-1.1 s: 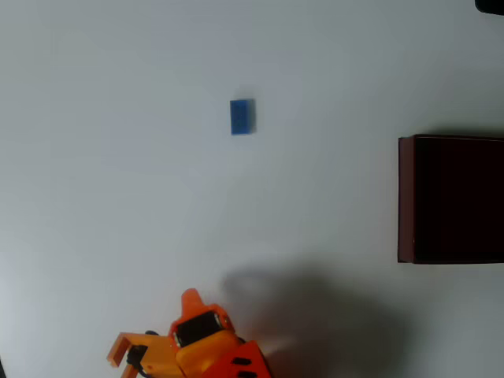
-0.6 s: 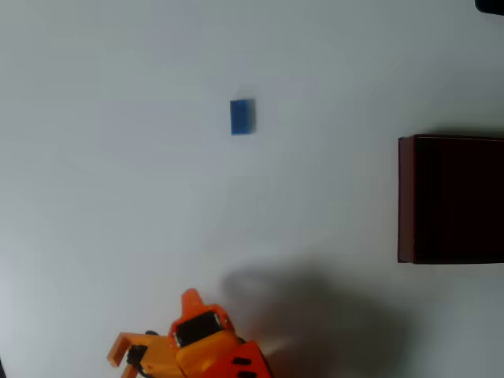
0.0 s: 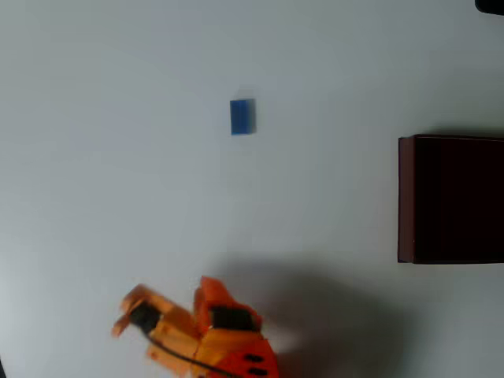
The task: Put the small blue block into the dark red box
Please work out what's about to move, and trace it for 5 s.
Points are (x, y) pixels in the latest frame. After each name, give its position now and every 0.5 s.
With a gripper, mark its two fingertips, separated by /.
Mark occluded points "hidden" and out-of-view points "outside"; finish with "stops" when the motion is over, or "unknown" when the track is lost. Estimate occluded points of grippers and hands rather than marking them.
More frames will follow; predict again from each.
gripper: (210, 296)/(213, 289) (236, 282)/(273, 276) (220, 224)/(258, 230) (238, 188)/(275, 192) (234, 169)/(272, 172) (222, 156)/(259, 159) (222, 144)/(260, 147) (224, 134)/(262, 135) (229, 124)/(238, 124) (293, 121)/(302, 119) (465, 188)/(475, 185)

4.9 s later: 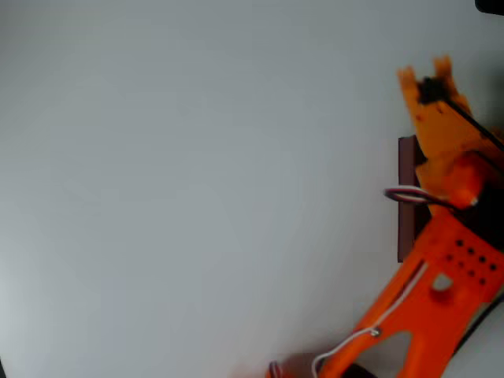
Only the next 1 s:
gripper: (448, 165)/(458, 162) (448, 222)/(474, 214) (373, 232)/(397, 215)

